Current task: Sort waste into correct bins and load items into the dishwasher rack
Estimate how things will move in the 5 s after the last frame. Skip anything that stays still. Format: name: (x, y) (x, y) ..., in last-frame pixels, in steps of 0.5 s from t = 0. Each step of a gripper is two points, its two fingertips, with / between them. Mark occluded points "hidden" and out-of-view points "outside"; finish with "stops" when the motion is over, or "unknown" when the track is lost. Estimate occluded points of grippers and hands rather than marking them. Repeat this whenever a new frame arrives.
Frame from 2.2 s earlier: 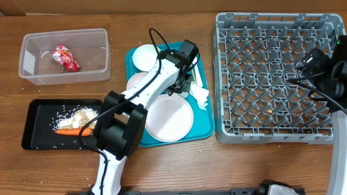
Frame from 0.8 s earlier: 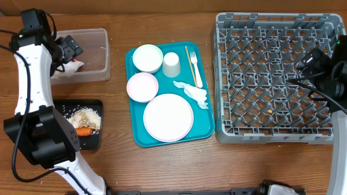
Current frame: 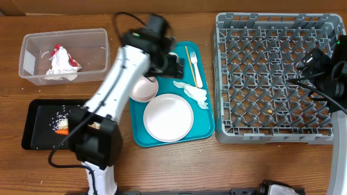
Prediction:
twisted white napkin: (194, 94) (194, 94) (194, 94) (194, 95) (192, 97) (178, 78) (112, 54) (82, 54) (82, 65) (81, 71) (81, 71)
robot's left gripper: (161, 74)/(184, 75) (182, 78)/(205, 73) (181, 90)/(201, 83) (181, 93)/(198, 87) (186, 91)/(188, 91) (178, 71)/(178, 71) (92, 34)/(93, 33) (46, 59)/(64, 36) (64, 74)/(84, 53) (74, 84)/(99, 65) (73, 90)/(97, 71)

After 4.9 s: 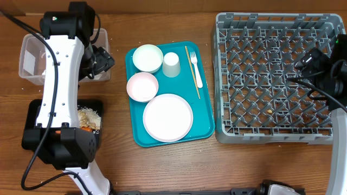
pink plate: (168, 118) (168, 118) (168, 118) (168, 118) (168, 118) (167, 118) (174, 111) (221, 73) (268, 36) (312, 18) (314, 30)
robot's left gripper: (79, 88)/(104, 71) (41, 103)/(59, 78) stops
robot's right gripper: (307, 61)/(333, 84) (307, 59)/(332, 82) (255, 51)/(273, 69) (178, 95)/(204, 87) (181, 109)/(198, 102) (180, 112)/(193, 107) (187, 112)/(188, 111) (203, 102)/(203, 102) (281, 43)/(281, 43) outside (346, 35)/(346, 35)

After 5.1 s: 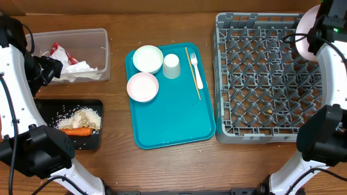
pink plate: (314, 33) (304, 47) stops
white cup: (171, 67) (171, 67) (171, 67) (171, 67) (170, 67) (169, 67) (179, 57) (229, 18) (281, 40) (274, 48) (274, 48)
robot's right gripper: (344, 38)/(345, 38) (314, 41)/(339, 44) (229, 30)/(257, 28) (170, 52)/(192, 44) (155, 70)/(176, 60) (162, 68)/(175, 61) (167, 62)/(179, 58) (239, 12)/(256, 12) (278, 31)/(297, 36) (263, 34)/(288, 40) (199, 36)/(223, 36)

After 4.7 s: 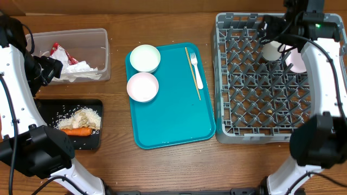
pink bowl: (143, 87) (143, 87) (143, 87) (143, 87) (143, 87) (146, 89) (161, 95) (165, 96) (165, 96) (163, 96) (166, 98)
robot's right gripper: (256, 26)/(281, 32) (165, 61)/(188, 55) (141, 102)/(162, 89) (149, 89)/(167, 84) (156, 87)/(170, 84) (160, 93)/(171, 91) (179, 93)/(191, 89) (151, 88)/(166, 82) (146, 110)/(160, 101) (151, 109)/(156, 105) (155, 105)/(155, 105)

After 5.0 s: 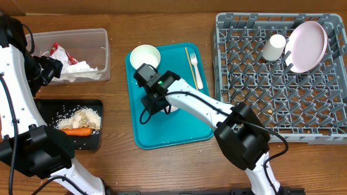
pink bowl: (166, 98) (202, 72) (241, 60) (252, 62) (252, 64) (259, 65) (265, 69) (268, 74) stops
robot's right gripper: (155, 105)/(155, 105) (171, 85)/(172, 85) (247, 48)/(247, 48) (250, 57)/(250, 57) (252, 56)/(252, 56) (260, 53)/(261, 54) (269, 52)/(271, 55) (294, 55)/(299, 61) (273, 60)/(277, 62) (277, 69)/(280, 71) (281, 69)/(282, 70)

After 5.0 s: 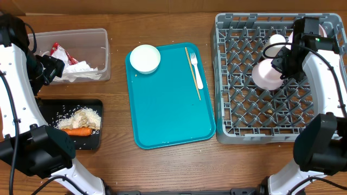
white bowl: (145, 59) (145, 59) (145, 59) (145, 59) (145, 58) (155, 72) (165, 76) (172, 76) (172, 76) (172, 77) (184, 73)
robot's right gripper: (281, 69)/(282, 70) (238, 53)/(240, 54) (159, 53)/(171, 53) (147, 69)/(158, 70) (151, 69)/(162, 70) (166, 74)/(175, 76) (180, 65)/(192, 67) (151, 75)/(162, 71) (155, 88)/(163, 83) (161, 85)/(161, 85) (164, 77)/(164, 77)

